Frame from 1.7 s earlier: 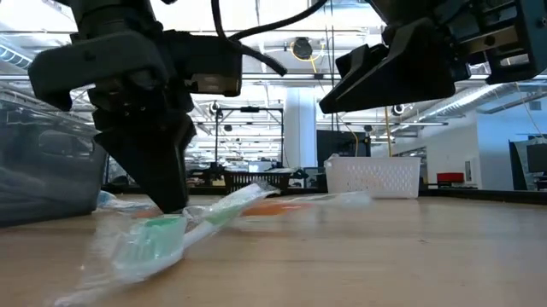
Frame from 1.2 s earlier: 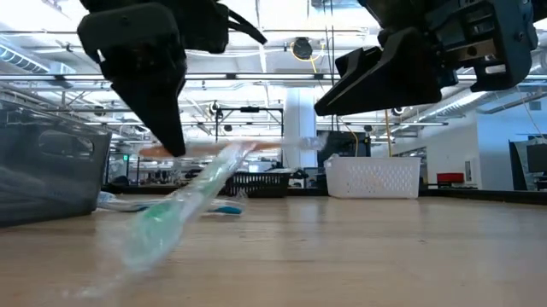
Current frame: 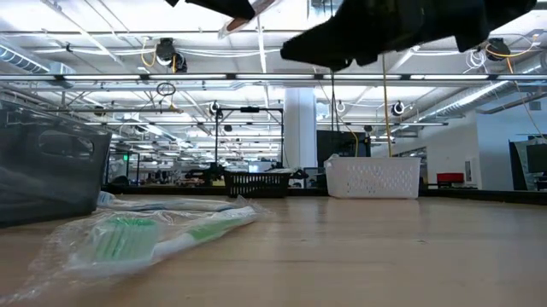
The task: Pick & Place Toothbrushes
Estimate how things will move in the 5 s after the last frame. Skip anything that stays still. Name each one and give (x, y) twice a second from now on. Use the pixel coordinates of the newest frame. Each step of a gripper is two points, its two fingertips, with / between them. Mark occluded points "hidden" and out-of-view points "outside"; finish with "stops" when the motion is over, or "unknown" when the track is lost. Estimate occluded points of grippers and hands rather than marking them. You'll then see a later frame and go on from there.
orange wrapped toothbrush: (262, 6) (262, 5) (262, 5) (262, 5) (262, 5) (262, 5) (262, 5) (267, 12) (286, 36) (326, 84) (362, 121)
robot's right gripper: (286, 47)/(283, 53) (293, 11)/(292, 18) outside outside outside outside outside outside outside (327, 62)/(327, 62) (359, 100)/(360, 100)

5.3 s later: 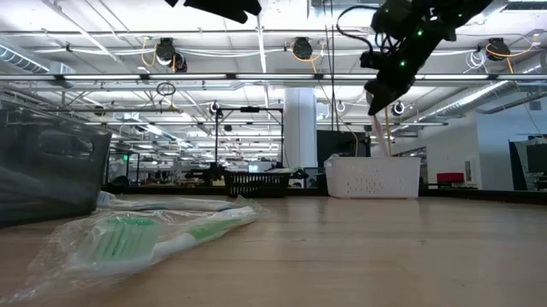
orange wrapped toothbrush: (377, 129) (383, 144) (374, 159) (366, 174) stops
robot's right gripper: (372, 114)/(372, 113) (376, 135)/(377, 133) (373, 134)/(378, 130) (366, 132)/(372, 128) (344, 114)/(348, 113) (335, 98)/(334, 100) (322, 73)/(316, 82) (283, 109)/(278, 117) (235, 157)/(236, 157) (208, 204)/(213, 197) (210, 187)/(214, 181)

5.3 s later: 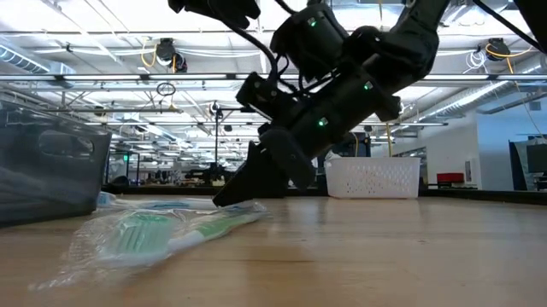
blue wrapped toothbrush: (169, 205) (168, 205) (179, 190) (218, 129) (273, 64) (324, 12) hidden hidden hidden hidden hidden
robot's left gripper: (251, 25)/(261, 15) (251, 25)/(261, 15) (251, 25)/(260, 15) (250, 26)/(260, 16) (251, 25)/(261, 15) (252, 26)/(263, 17) outside outside outside outside outside
robot's right gripper: (218, 196)/(222, 191) (224, 215)/(226, 212) (233, 192)/(234, 192) (270, 132)/(270, 132) (319, 77)/(319, 77) (347, 23)/(346, 24) outside outside outside stops

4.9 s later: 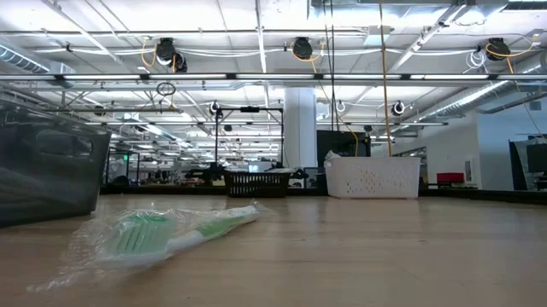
blue wrapped toothbrush: hidden hidden hidden hidden hidden hidden (340, 9) (253, 16) (185, 17) hidden hidden

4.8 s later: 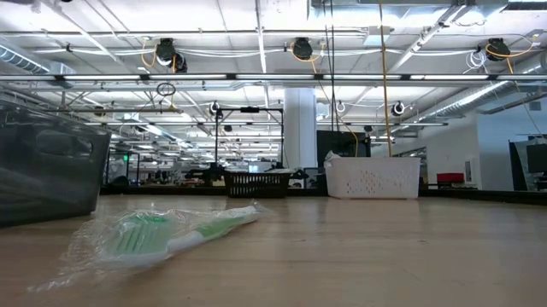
robot's left gripper: outside outside outside outside outside outside outside outside (151, 49)/(164, 29) (208, 119)/(222, 107) (216, 188)/(231, 180)

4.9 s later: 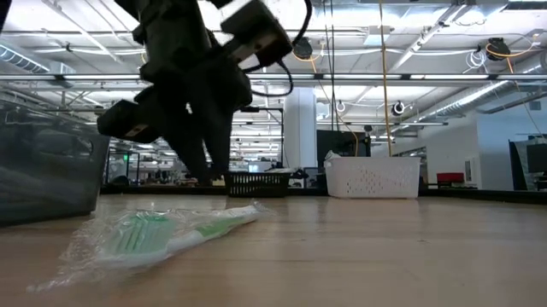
green wrapped toothbrush: (168, 236) (151, 234) (139, 232) (171, 203) (237, 143) (273, 101) (309, 58) (330, 34) (328, 37) (331, 36) (335, 35)
robot's left gripper: (209, 177)/(224, 168) (226, 228)/(242, 220) (222, 236)/(224, 234) (251, 187)/(252, 187) (289, 107)/(289, 106) (332, 12)/(332, 12) outside outside outside stops

